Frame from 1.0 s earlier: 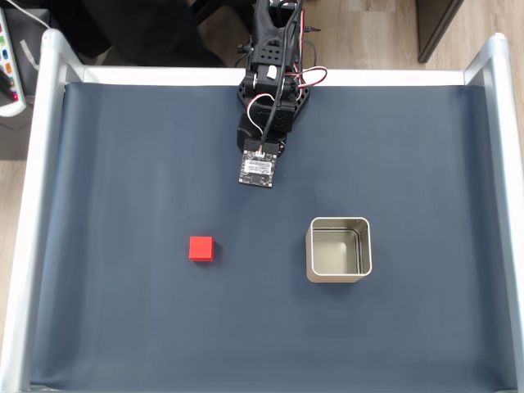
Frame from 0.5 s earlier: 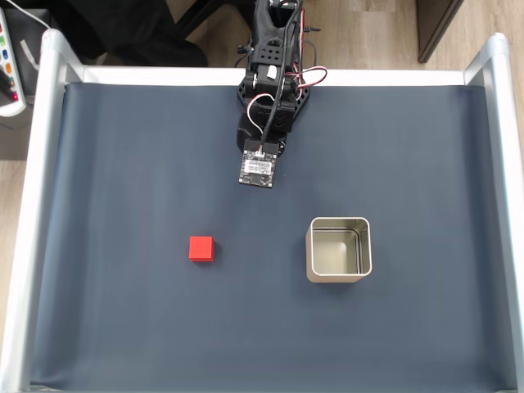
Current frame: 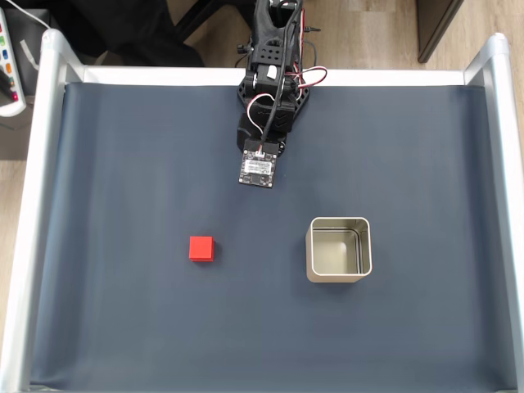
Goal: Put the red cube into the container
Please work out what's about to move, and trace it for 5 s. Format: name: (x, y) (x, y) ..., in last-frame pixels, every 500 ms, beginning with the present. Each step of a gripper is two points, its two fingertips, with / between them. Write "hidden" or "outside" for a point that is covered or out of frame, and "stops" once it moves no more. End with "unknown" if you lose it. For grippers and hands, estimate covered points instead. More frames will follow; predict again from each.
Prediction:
gripper: (257, 168)/(257, 168) (257, 168)/(257, 168) (258, 168)/(259, 168) (255, 186)/(255, 186) (236, 206)/(237, 206) (206, 219)/(210, 221) (175, 231)/(208, 249) (182, 251)/(219, 266) (184, 255)/(220, 269) (186, 257)/(222, 271) (192, 258)/(206, 262)

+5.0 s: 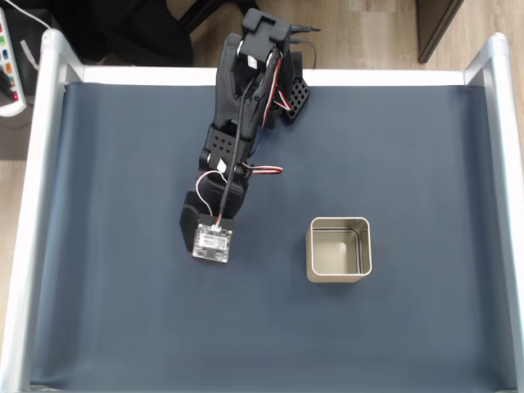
red cube: hidden hidden (294, 245) (325, 242) (342, 243) (344, 246) (342, 247) (341, 257) stops
gripper: (192, 258)/(206, 262) (203, 249)/(217, 253) (257, 252)/(274, 253) (321, 253)/(337, 250) (335, 251)/(352, 248) (337, 257)/(353, 254) (333, 254)/(355, 251) (333, 256)/(362, 252) (278, 237)/(278, 237) (265, 206)/(265, 206) (269, 188)/(269, 188)

